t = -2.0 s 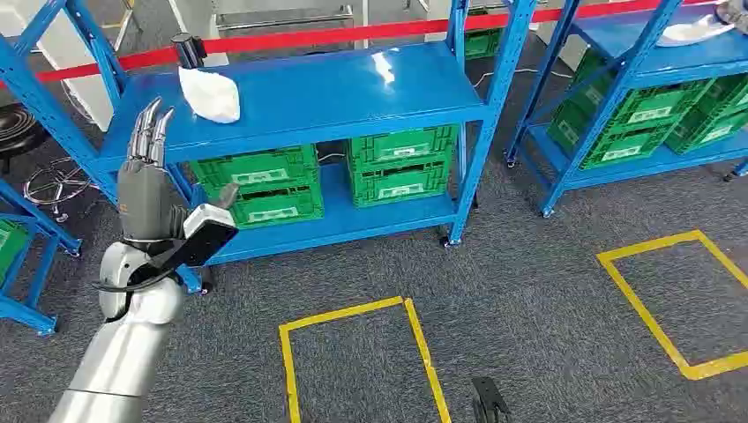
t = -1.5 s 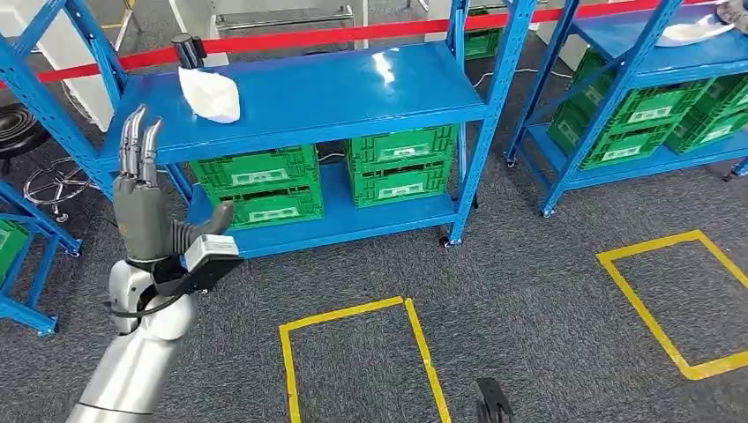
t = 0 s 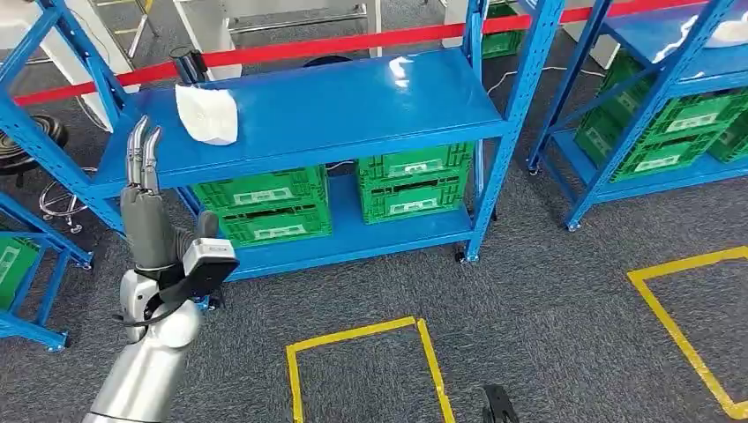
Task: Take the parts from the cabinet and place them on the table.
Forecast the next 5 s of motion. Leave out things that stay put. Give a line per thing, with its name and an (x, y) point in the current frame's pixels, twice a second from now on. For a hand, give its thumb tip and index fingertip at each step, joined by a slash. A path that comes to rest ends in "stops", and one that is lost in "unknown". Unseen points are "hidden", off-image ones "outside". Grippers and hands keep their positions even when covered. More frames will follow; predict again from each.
white plastic shell part: (207, 115) (212, 129) (185, 160) (150, 178) (136, 194) (83, 218) (41, 252) (35, 273) (42, 284) (65, 275) (98, 261)
left robot hand: (209, 215)/(160, 127) (199, 211)/(148, 125) (206, 217)/(158, 132) (205, 210)/(159, 127) (212, 202)/(168, 119) (208, 201)/(164, 118) (207, 204)/(163, 122) (211, 209)/(169, 129) (211, 212)/(169, 132) (211, 216)/(169, 138) (214, 220)/(175, 143)

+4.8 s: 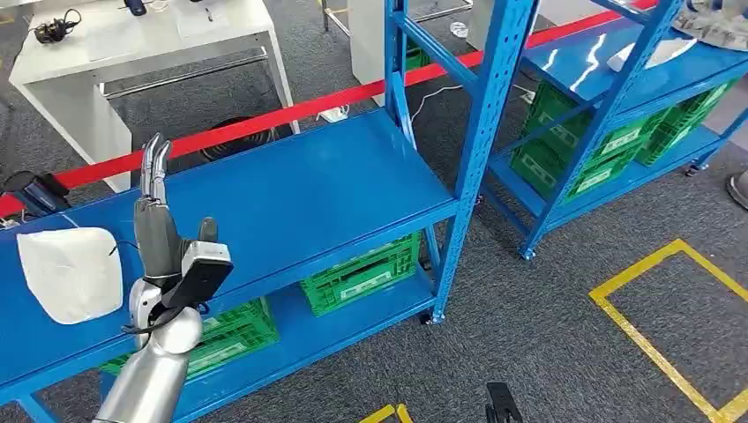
white plastic shell part: (72, 273) (136, 242) (177, 226) (193, 222) stops
left robot hand: (209, 220)/(168, 143) (221, 221)/(184, 144) (222, 226)/(182, 152) (217, 229)/(168, 160) (217, 232)/(166, 166) (222, 237)/(173, 172) (224, 243)/(176, 175) (215, 246)/(177, 177) stops

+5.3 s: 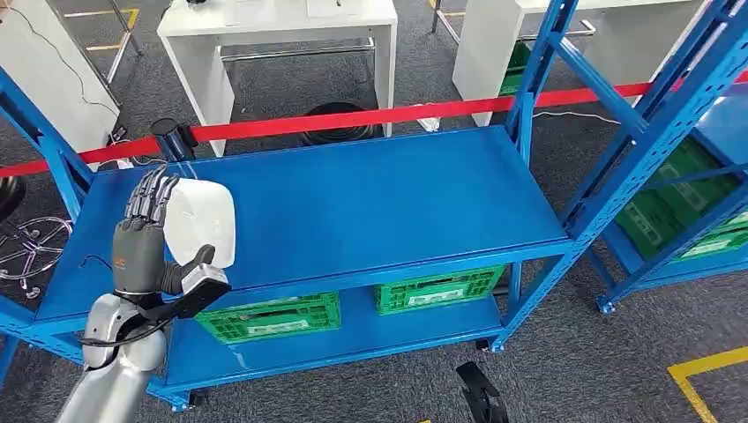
white plastic shell part: (195, 222) (195, 222) (195, 222) (195, 222) (195, 222) (195, 222) (195, 222) (179, 226) (116, 235) (114, 211) (117, 213)
left robot hand: (209, 248)/(178, 178) (209, 284)/(189, 220) (197, 283)/(187, 220) (185, 283)/(184, 221) (185, 284)/(191, 223) (194, 286)/(204, 228) (195, 282)/(206, 239) (179, 269)/(187, 255) (149, 259)/(154, 245) (152, 244)/(158, 231) (153, 265)/(158, 252)

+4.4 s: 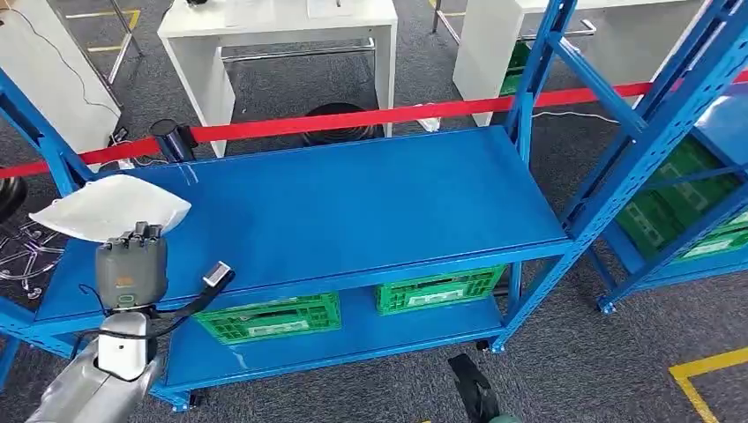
white plastic shell part: (113, 210) (116, 213) (119, 215) (133, 218) (161, 220) (174, 211) (186, 204) (189, 211) (179, 222) (175, 235) (154, 210)
left robot hand: (152, 240)/(158, 227) (153, 261)/(158, 248) (154, 283)/(158, 269) (163, 298)/(166, 284) (182, 302)/(186, 287) (192, 292)/(196, 277) (201, 284)/(207, 270) (205, 289)/(210, 276) (186, 285)/(172, 273) (166, 287)/(145, 275) (165, 283)/(149, 268)

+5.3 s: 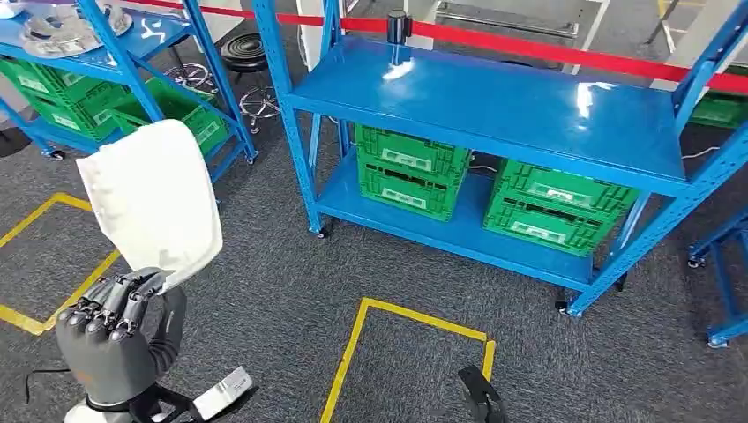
white plastic shell part: (154, 203) (141, 194) (129, 185) (117, 178) (123, 182) (134, 186) (145, 189) (150, 190) (152, 189) (153, 188) (158, 187)
left robot hand: (173, 289)/(165, 275) (169, 283)/(167, 268) (166, 278)/(169, 262) (158, 268)/(161, 252) (162, 272)/(167, 257) (170, 274)/(174, 259) (177, 276)/(182, 260) (181, 275)/(185, 259) (182, 271)/(187, 255) (183, 267)/(188, 252) (188, 266)/(193, 250)

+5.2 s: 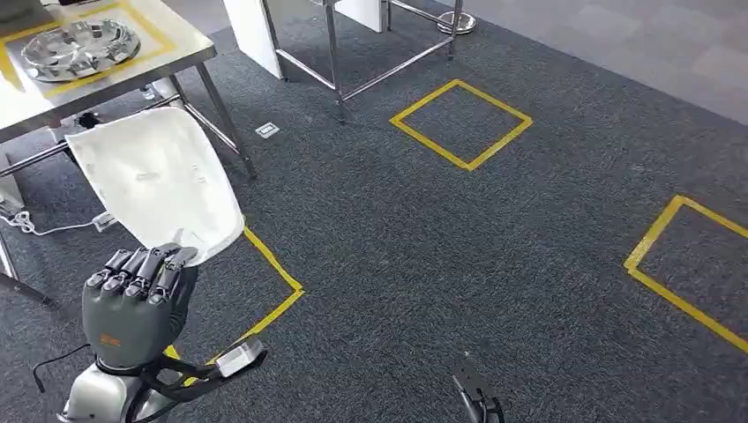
white plastic shell part: (160, 187) (159, 181) (168, 178) (176, 175) (187, 179) (193, 180) (191, 176) (190, 173) (193, 176) (198, 180) (203, 182)
left robot hand: (191, 265)/(195, 250) (191, 263)/(195, 248) (193, 255)/(199, 241) (196, 247)/(202, 234) (203, 246)/(209, 234) (206, 245)/(212, 233) (204, 245)/(209, 232) (203, 244)/(208, 231) (206, 244)/(211, 231) (212, 248)/(218, 237) (216, 250)/(222, 238)

